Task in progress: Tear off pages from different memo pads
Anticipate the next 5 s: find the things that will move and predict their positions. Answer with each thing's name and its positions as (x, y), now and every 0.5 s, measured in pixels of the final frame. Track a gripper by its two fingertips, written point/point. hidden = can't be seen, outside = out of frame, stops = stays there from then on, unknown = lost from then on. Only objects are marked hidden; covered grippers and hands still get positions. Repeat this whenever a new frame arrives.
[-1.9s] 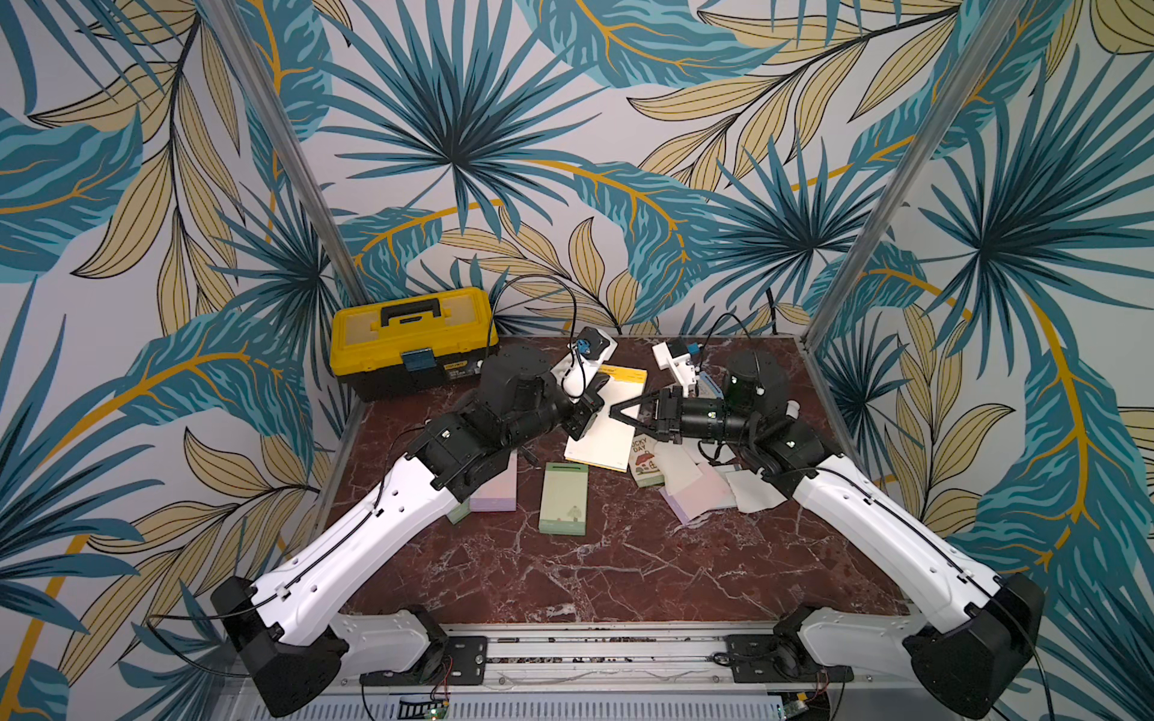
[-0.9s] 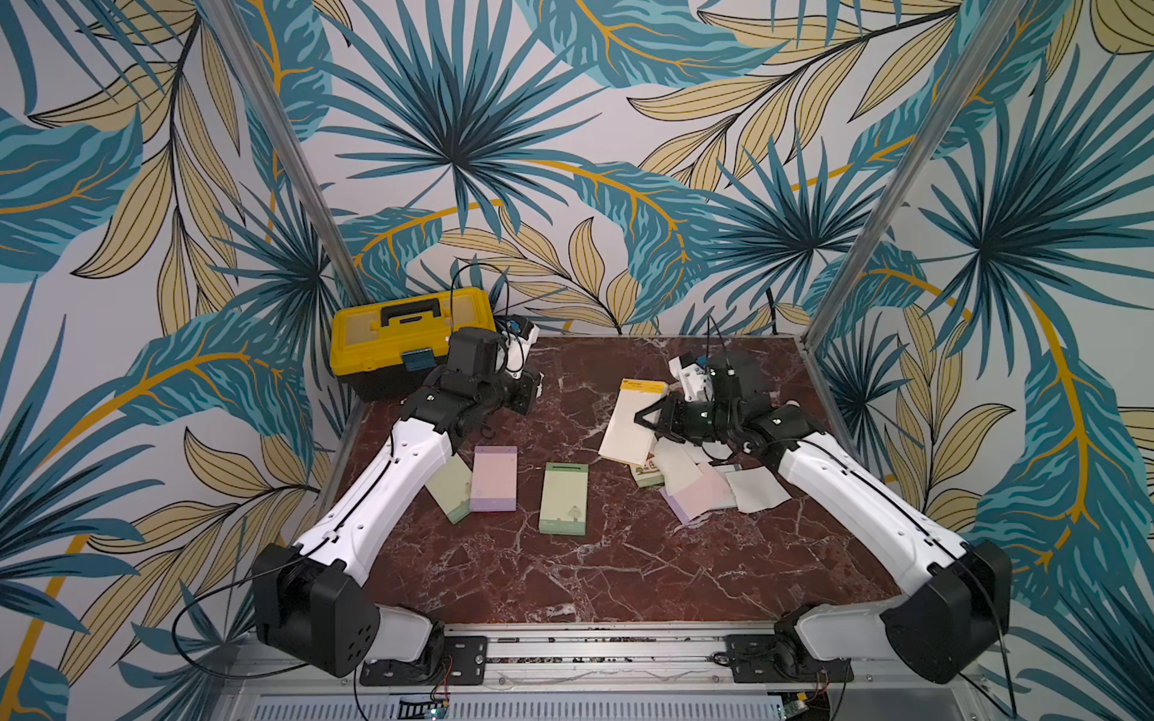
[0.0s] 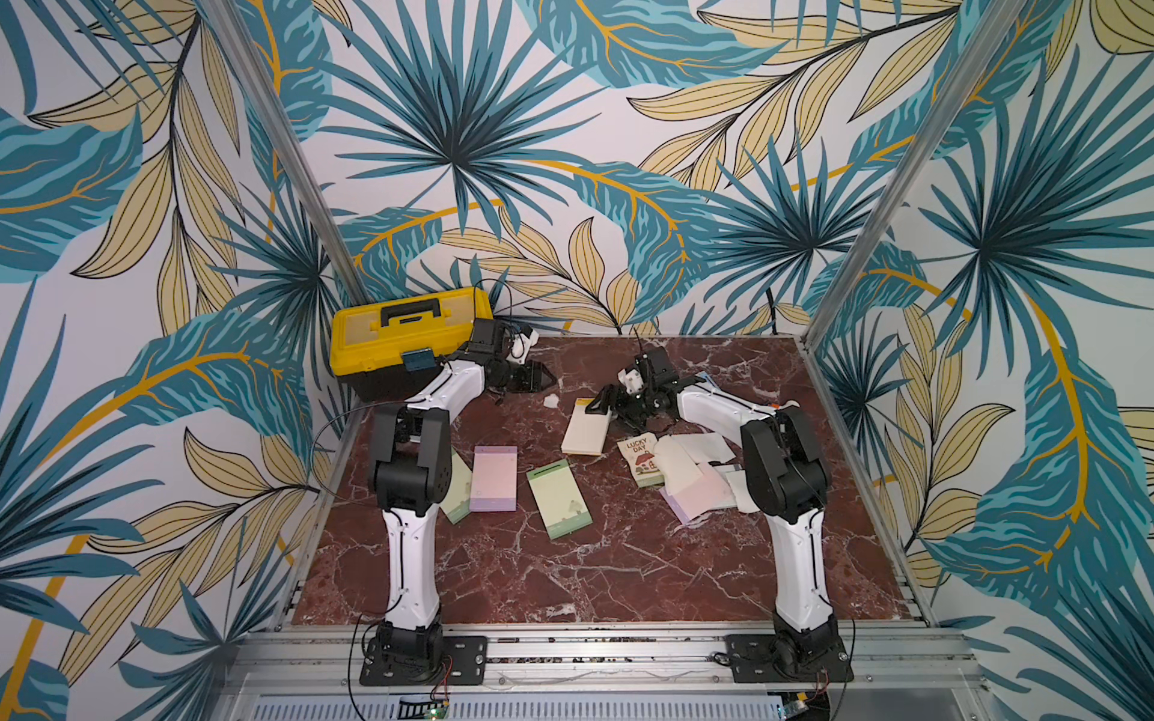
red apple memo pad with blue top: hidden (687, 397) (687, 397) (687, 397) (674, 404) (661, 411) (649, 417) (644, 419) (646, 417) (646, 410) (647, 403)
left gripper: (557, 379)/(552, 384) (564, 359)/(561, 368) (613, 355)/(609, 362) (621, 349)/(617, 356) (624, 359)/(618, 367) (630, 381)/(624, 389) (637, 404)/(630, 412) (642, 414)/(635, 422) (645, 414)/(638, 421) (640, 411)/(634, 418) (636, 408)/(630, 415)
right gripper: (588, 404)/(591, 413) (655, 384)/(664, 395) (698, 375)/(705, 388) (692, 355)/(695, 368) (673, 362)/(679, 373) (665, 377)/(674, 387) (660, 392)/(670, 401) (653, 397)/(665, 407) stops

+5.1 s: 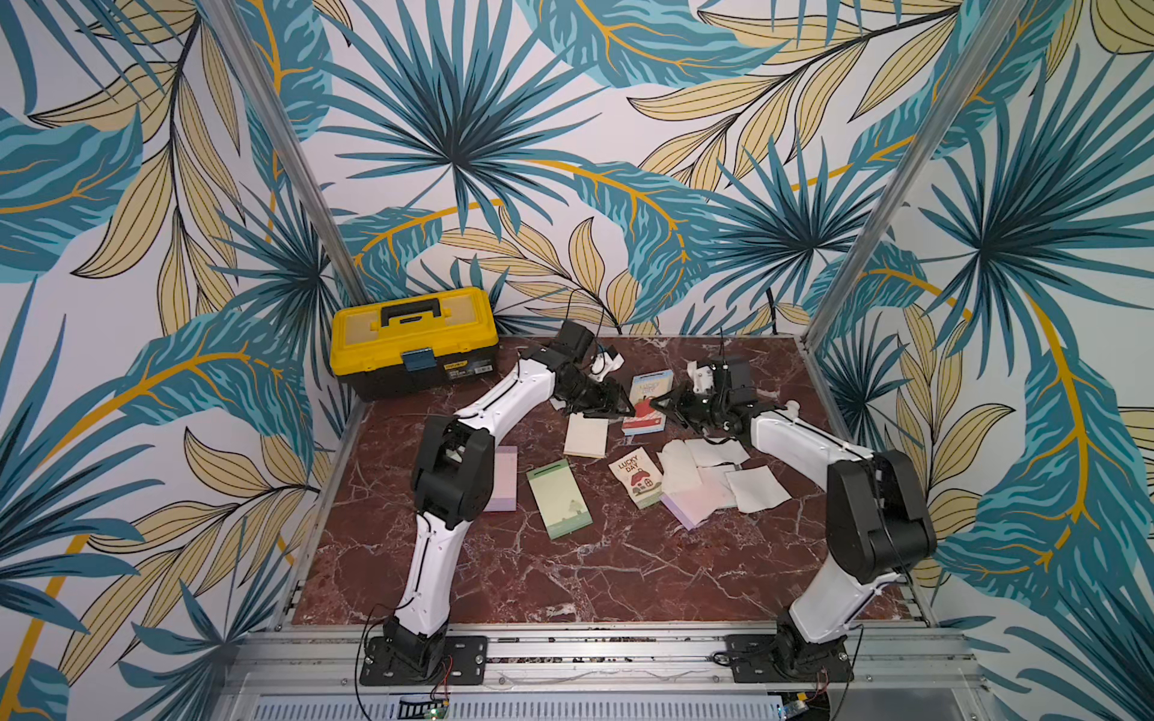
red apple memo pad with blue top: (647, 402) (662, 397) (664, 388) (656, 386) (649, 386) (646, 387) (643, 389) (620, 376) (628, 439) (634, 479) (636, 486)
left gripper: (635, 407)/(629, 415) (622, 388)/(618, 393) (629, 395)/(627, 402) (637, 386)/(635, 391) (637, 386)/(635, 391) (636, 387)/(634, 392) (635, 387)/(633, 393) (617, 375)/(614, 381) (627, 435)/(622, 442) (631, 469)/(626, 477) (632, 475)/(627, 482)
right gripper: (653, 398)/(658, 406) (667, 397)/(669, 404) (671, 388)/(673, 395) (664, 386)/(665, 393) (656, 386)/(658, 393) (654, 390)/(656, 397) (651, 394)/(653, 401) (658, 405)/(661, 412) (656, 456)/(659, 465) (637, 492)/(642, 501) (629, 497)/(636, 506)

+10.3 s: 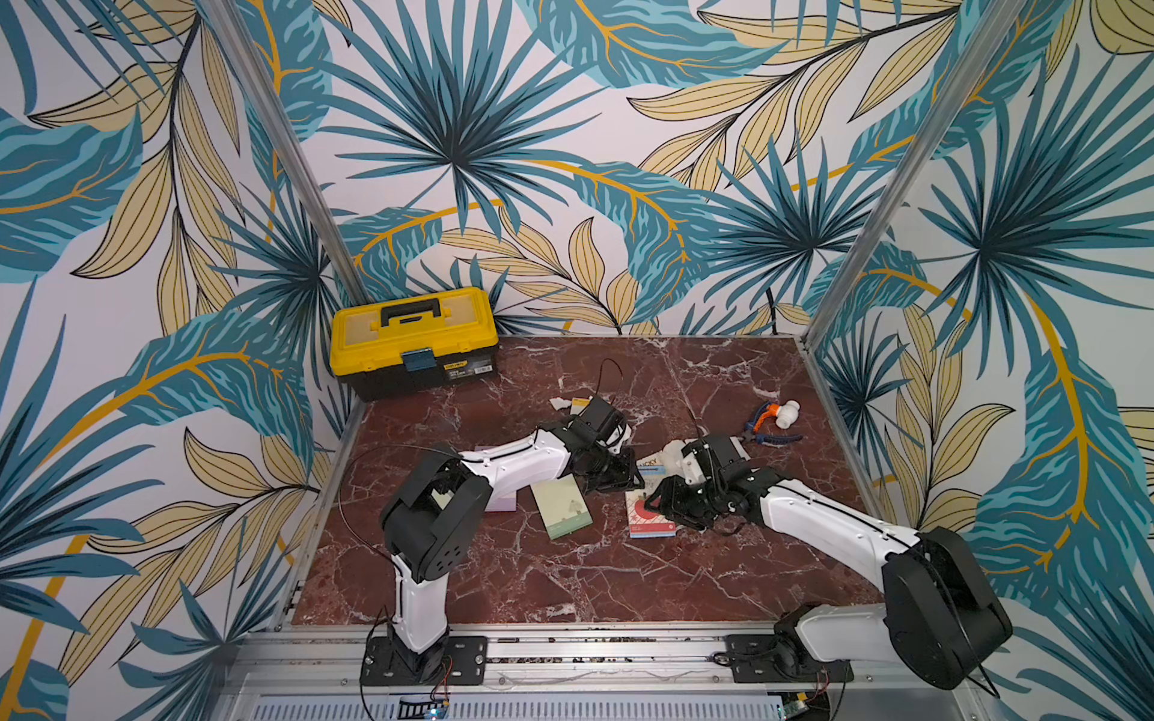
left gripper: (646, 483)/(638, 488) (631, 496)/(620, 501) (622, 503)/(610, 509) (637, 503)/(627, 508) (639, 511)/(628, 516) stops

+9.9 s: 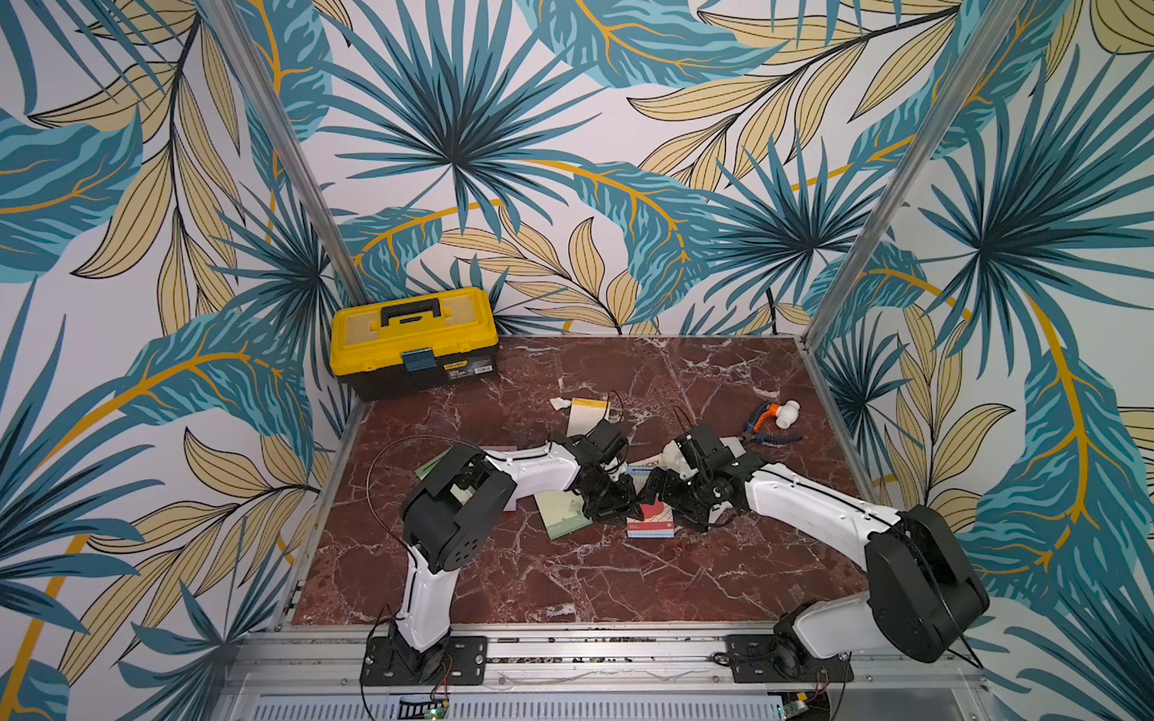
right gripper: (637, 499)/(653, 505) (633, 501)/(647, 505) (633, 501)/(647, 505) (633, 501)/(646, 505) (631, 501)/(645, 505) (631, 502)/(644, 506) (642, 504)/(652, 510) (669, 508)/(674, 519) (682, 509)/(683, 525) (676, 507)/(677, 524) (673, 505)/(674, 523)

